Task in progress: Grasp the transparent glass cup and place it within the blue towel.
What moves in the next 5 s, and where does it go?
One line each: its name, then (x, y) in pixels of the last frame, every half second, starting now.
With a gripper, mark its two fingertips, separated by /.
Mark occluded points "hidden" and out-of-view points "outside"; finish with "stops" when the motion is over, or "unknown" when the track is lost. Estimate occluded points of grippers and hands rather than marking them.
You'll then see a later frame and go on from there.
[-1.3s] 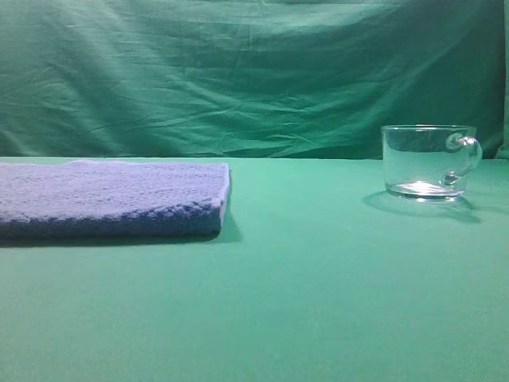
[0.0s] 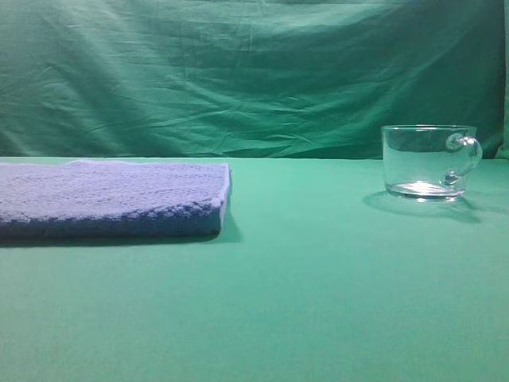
transparent glass cup: (430, 162) (430, 162) (430, 162) (430, 162) (430, 162) (430, 162) (430, 162) (363, 151) (251, 133) (139, 115) (80, 130)
black robot gripper: outside outside outside outside outside outside (435, 155)/(506, 160) (371, 147)/(432, 152) (266, 135)/(309, 139) (160, 122)/(186, 126) (95, 141)/(134, 140)

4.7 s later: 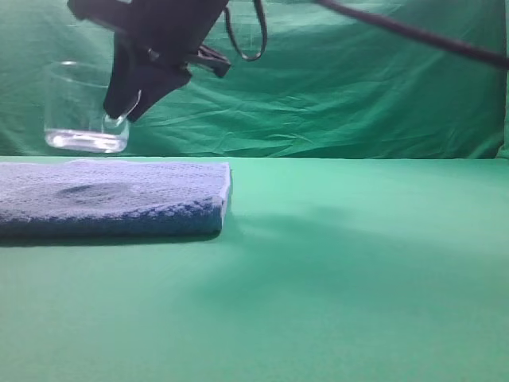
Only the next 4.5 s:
transparent glass cup: (90, 107) (71, 147) (69, 152) stops
black robot gripper: (113, 116)/(132, 120) (80, 160)/(135, 156) outside outside outside outside outside outside outside outside

